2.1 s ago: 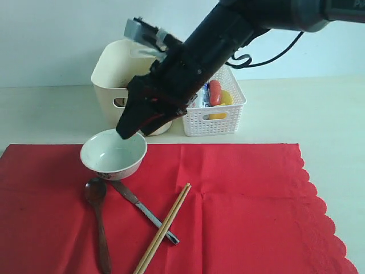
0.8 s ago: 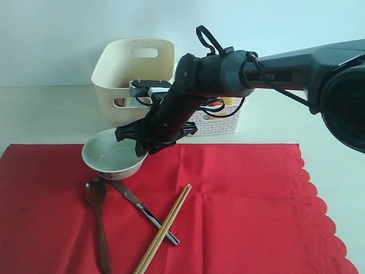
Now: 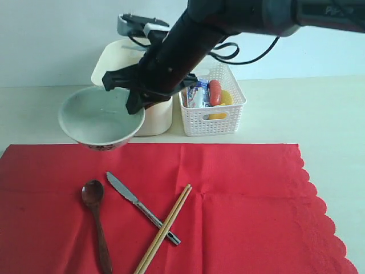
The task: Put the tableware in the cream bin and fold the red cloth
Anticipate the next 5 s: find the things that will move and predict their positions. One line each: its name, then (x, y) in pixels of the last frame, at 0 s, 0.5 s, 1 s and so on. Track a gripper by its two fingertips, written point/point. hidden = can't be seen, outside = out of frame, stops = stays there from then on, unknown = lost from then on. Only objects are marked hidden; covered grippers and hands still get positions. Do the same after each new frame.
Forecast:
white ceramic bowl: (102, 118) (93, 57) (107, 22) (120, 30) (127, 38) (132, 54) (134, 58) (137, 64) (141, 72) (145, 81) (145, 81)
robot's right gripper: (130, 112)/(133, 111) (122, 48)/(125, 48) (139, 10)/(143, 9) (146, 14)/(149, 13) (150, 25)/(153, 24) (154, 42)/(156, 41) (154, 28)/(156, 27) (159, 59)/(161, 58) (156, 71)/(170, 61) (156, 24)/(182, 11) (179, 47)/(203, 38)

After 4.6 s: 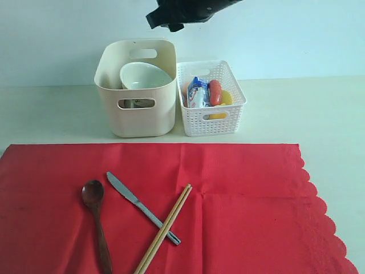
brown wooden spoon: (98, 223) (98, 223) (98, 223) (98, 223) (98, 223) (98, 223) (96, 224) (92, 225) (91, 212) (84, 187) (95, 164)
robot's right gripper: (159, 21)/(187, 9) (183, 62)/(206, 53) (201, 89)/(219, 83) (164, 131)/(182, 128) (101, 209)/(121, 191) (80, 238)/(100, 218) (85, 242)/(104, 224) (93, 236)/(99, 231) (93, 221)/(98, 216) (83, 196)/(89, 190) (101, 180)/(107, 173)

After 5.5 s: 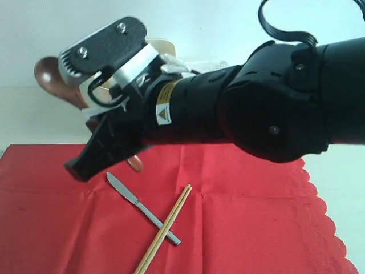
brown wooden spoon: (86, 111) (131, 11) (132, 14) (109, 54) hidden hidden hidden hidden hidden hidden hidden
robot's right gripper: (90, 133)/(97, 127) outside (115, 0)/outside (103, 70)/(108, 69) (103, 62)/(128, 55) (198, 98)/(208, 92) (218, 242)/(226, 234) (189, 237)/(200, 232) (160, 262)/(172, 255) outside/(168, 265) (121, 270)/(161, 268)

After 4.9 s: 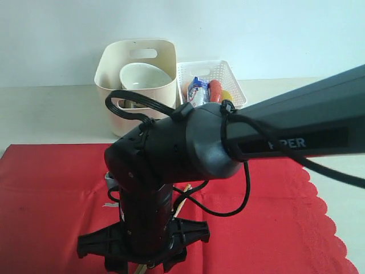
pair of wooden chopsticks: (163, 230) (163, 232) (163, 234) (165, 203) (134, 119) (104, 27) (90, 36) (102, 48) hidden (137, 82) hidden
robot's right gripper: outside/(164, 269) (127, 273)/(164, 273) (153, 265)/(164, 263) (158, 216)/(169, 212) (142, 157)/(151, 150) outside (82, 39)/(90, 35) (102, 60)/(109, 57) (104, 68)/(128, 63) (119, 37)/(138, 34) (132, 92)/(132, 92)

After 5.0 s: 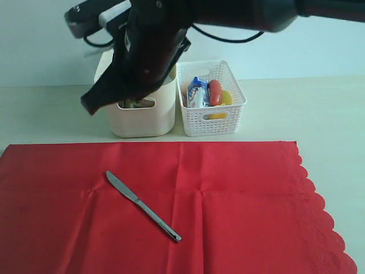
metal table knife: (143, 206) (143, 206) (143, 206) (143, 206) (143, 206) (143, 206) (142, 207) (138, 193) (124, 150) (86, 44) (92, 27)
robot's right gripper: (132, 92)/(132, 92) (154, 145)/(154, 145) (196, 185)/(196, 184) (153, 210)/(168, 197) (147, 220)/(157, 209) (147, 223)/(163, 210) (141, 230)/(155, 215) (150, 221)/(155, 215) (133, 165)/(139, 160) (80, 46)/(89, 44) (91, 32)/(99, 32)

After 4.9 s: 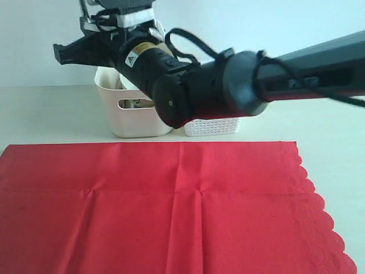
metal table knife: (90, 24) (102, 41) hidden hidden hidden hidden hidden hidden hidden hidden hidden
robot's right gripper: (83, 23)/(91, 22) (100, 51)/(106, 50) (102, 72)/(114, 70) (71, 50)/(96, 47) (109, 105)/(110, 105) (217, 206)/(217, 206) (218, 193)/(219, 193) (214, 173)/(214, 173) (213, 172)/(213, 172) (205, 164)/(205, 164) (202, 126)/(202, 126)

